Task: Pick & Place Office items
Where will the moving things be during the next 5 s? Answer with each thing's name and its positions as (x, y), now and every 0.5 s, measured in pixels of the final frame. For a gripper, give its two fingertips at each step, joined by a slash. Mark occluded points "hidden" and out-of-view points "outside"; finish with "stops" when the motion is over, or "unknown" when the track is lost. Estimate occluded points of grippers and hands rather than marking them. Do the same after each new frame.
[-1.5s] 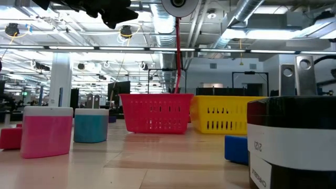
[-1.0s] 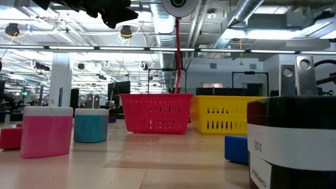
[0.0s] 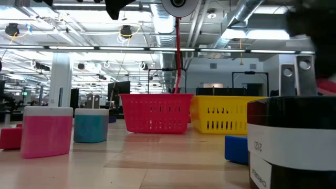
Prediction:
red digital timer: (327, 87) (272, 70) (217, 52) (171, 37) (165, 36) (161, 36) stops
robot's left gripper: outside (149, 19)/(146, 2) (158, 29)/(157, 13) (156, 21)/(154, 4) (157, 36)/(160, 21) (156, 39)/(160, 25) (157, 36)/(159, 29) (157, 35)/(158, 30) (157, 37)/(158, 33) stops
robot's right gripper: (306, 82)/(308, 86) (201, 76)/(202, 70) (175, 51)/(178, 46) (166, 38)/(169, 32) (161, 36)/(165, 31) (154, 32)/(158, 28) (153, 33)/(158, 28) (154, 33)/(158, 28) (152, 34)/(157, 28) (155, 29)/(159, 23) (183, 18)/(185, 18)

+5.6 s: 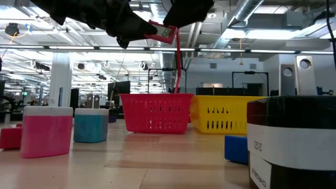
red digital timer: (161, 32) (160, 34) (160, 33) (160, 33) (159, 33) (159, 35) (159, 36) (159, 36) (159, 36) (164, 40) (182, 62)
robot's left gripper: (156, 35)/(156, 32) (155, 37)/(155, 34) (155, 35)/(155, 33) (155, 36)/(155, 33) (155, 36)/(155, 34) (154, 39)/(154, 36) (153, 40)/(153, 38) (154, 40)/(154, 37) (154, 39)/(154, 36) (154, 41)/(154, 35) (135, 34)/(132, 22)
robot's right gripper: (165, 26)/(168, 30) (160, 27)/(163, 34) (160, 31)/(162, 35) (160, 35)/(161, 38) (159, 34)/(161, 38) (159, 33)/(161, 37) (159, 32)/(161, 38) (159, 32)/(161, 39) (161, 36)/(162, 38) (162, 37)/(162, 39) (210, 69)/(210, 70)

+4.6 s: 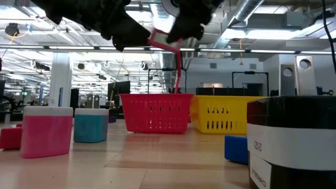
red digital timer: (165, 40) (186, 67) (207, 93) (223, 115) (223, 118) (223, 120) (223, 122) stops
robot's left gripper: (151, 43)/(150, 36) (132, 31)/(128, 18) (126, 29)/(121, 16) (126, 29)/(121, 16) (126, 28)/(121, 16) (126, 29)/(121, 16) (126, 29)/(121, 16) (126, 29)/(121, 16) (120, 48)/(115, 39) (105, 83)/(108, 82) (109, 90)/(112, 87)
robot's right gripper: (170, 42)/(170, 44) (215, 76)/(215, 77) (218, 98)/(217, 98) (218, 109)/(217, 109) (220, 114)/(219, 114) (220, 117)/(219, 117) (221, 117)/(219, 117) (218, 95)/(216, 96) (223, 67)/(221, 71) (215, 66)/(215, 70) (214, 66)/(214, 70)

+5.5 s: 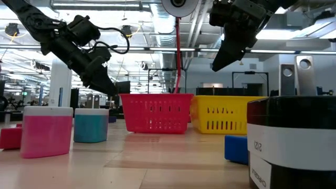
purple digital timer: (109, 120) (109, 120) (109, 120) (109, 120) (110, 120) (111, 120) (111, 120) (111, 108) (116, 83) (122, 68) (125, 66)
robot's left gripper: (114, 94)/(117, 92) (113, 94)/(118, 91) (118, 107)/(116, 108) (108, 120)/(105, 122) (102, 123)/(99, 125) (100, 125)/(98, 126) (100, 125)/(99, 126) (101, 111)/(100, 112) (116, 88)/(111, 87) (119, 72)/(111, 72) (123, 67)/(116, 66)
robot's right gripper: (214, 66)/(214, 70) (212, 65)/(212, 69) (211, 65)/(211, 69) (212, 65)/(212, 69) (212, 65)/(212, 69) (212, 65)/(212, 69) (212, 65)/(212, 69) (204, 59)/(205, 64) (178, 59)/(182, 70) (149, 39)/(154, 65) (127, 35)/(134, 63)

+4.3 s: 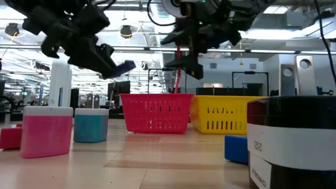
purple digital timer: (121, 69) (124, 67) (127, 64) (129, 62) (130, 58) (143, 58) (182, 68) (219, 85) (225, 109) (225, 116) (225, 118)
robot's left gripper: (120, 75)/(113, 75) (123, 67)/(116, 66) (125, 63)/(119, 62) (128, 69)/(122, 68) (130, 65)/(123, 64) (124, 61)/(111, 57) (112, 48)/(98, 39) (113, 40)/(100, 30) stops
robot's right gripper: (160, 44)/(164, 65) (134, 44)/(142, 71) (126, 43)/(135, 70) (128, 47)/(133, 65) (131, 56)/(132, 61) (137, 49)/(138, 54) (194, 51)/(194, 55) (219, 81)/(219, 82) (222, 108)/(221, 108) (220, 107)/(219, 107) (222, 113)/(221, 112)

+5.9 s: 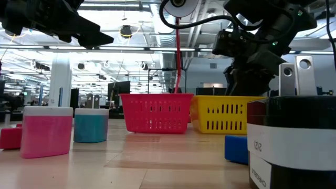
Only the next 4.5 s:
robot's left gripper: (113, 40)/(100, 30) (113, 40)/(100, 30) (113, 40)/(100, 30) (88, 93)/(89, 88) (77, 120)/(77, 120) (78, 117)/(76, 114) (74, 121)/(71, 118) (70, 128)/(65, 129) (67, 129)/(62, 131) (95, 109)/(89, 110)
robot's right gripper: (224, 113)/(221, 111) (219, 81)/(217, 83) (227, 75)/(225, 80) (224, 78)/(223, 82) (223, 79)/(223, 83) (223, 79)/(223, 83) (223, 79)/(223, 83) (223, 79)/(223, 83) (223, 79)/(223, 83) (201, 54)/(206, 72)

